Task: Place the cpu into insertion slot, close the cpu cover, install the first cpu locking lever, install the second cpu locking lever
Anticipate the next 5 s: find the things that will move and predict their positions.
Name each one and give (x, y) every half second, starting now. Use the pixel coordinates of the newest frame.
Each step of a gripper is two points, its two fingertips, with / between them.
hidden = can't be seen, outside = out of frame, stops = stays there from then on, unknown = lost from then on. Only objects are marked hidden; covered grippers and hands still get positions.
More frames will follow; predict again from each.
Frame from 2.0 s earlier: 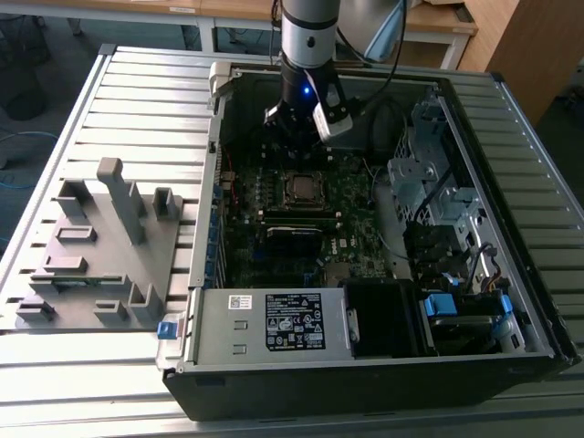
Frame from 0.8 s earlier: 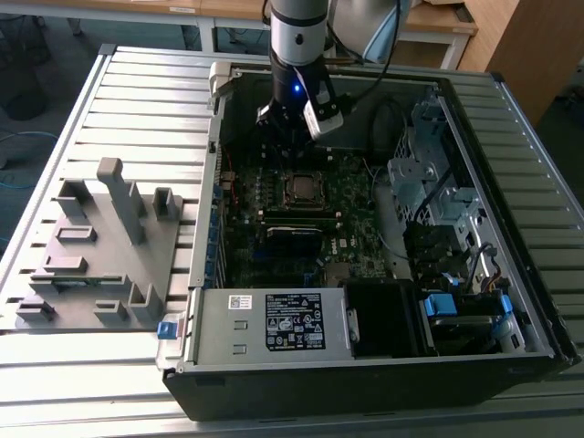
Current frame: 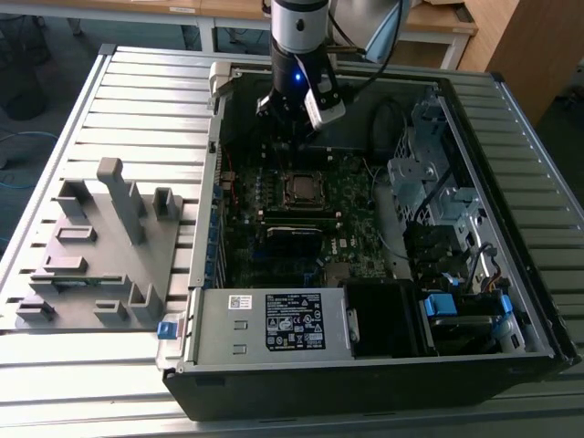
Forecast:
black robot gripper: (291, 152)/(296, 152) (290, 152)/(295, 152) (288, 151)/(293, 151) (286, 151)/(290, 151) (285, 151)/(289, 151) (285, 151)/(289, 151) (284, 151)/(289, 151) (281, 151)/(286, 151) (278, 151)/(283, 151) (274, 151)/(279, 151) (271, 151)/(275, 151)

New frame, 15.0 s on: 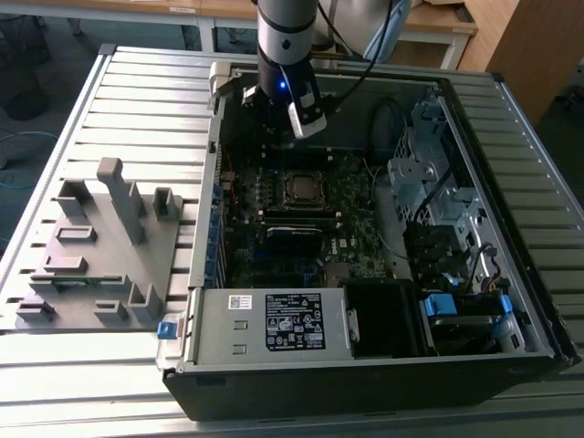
metal CPU locking lever: (285, 159) (293, 159) (297, 160) stops
black robot gripper: (277, 148)/(282, 148) (284, 147)/(288, 147) (288, 147)/(293, 147) (291, 148)/(296, 148) (292, 149)/(296, 149) (293, 150)/(297, 150) stops

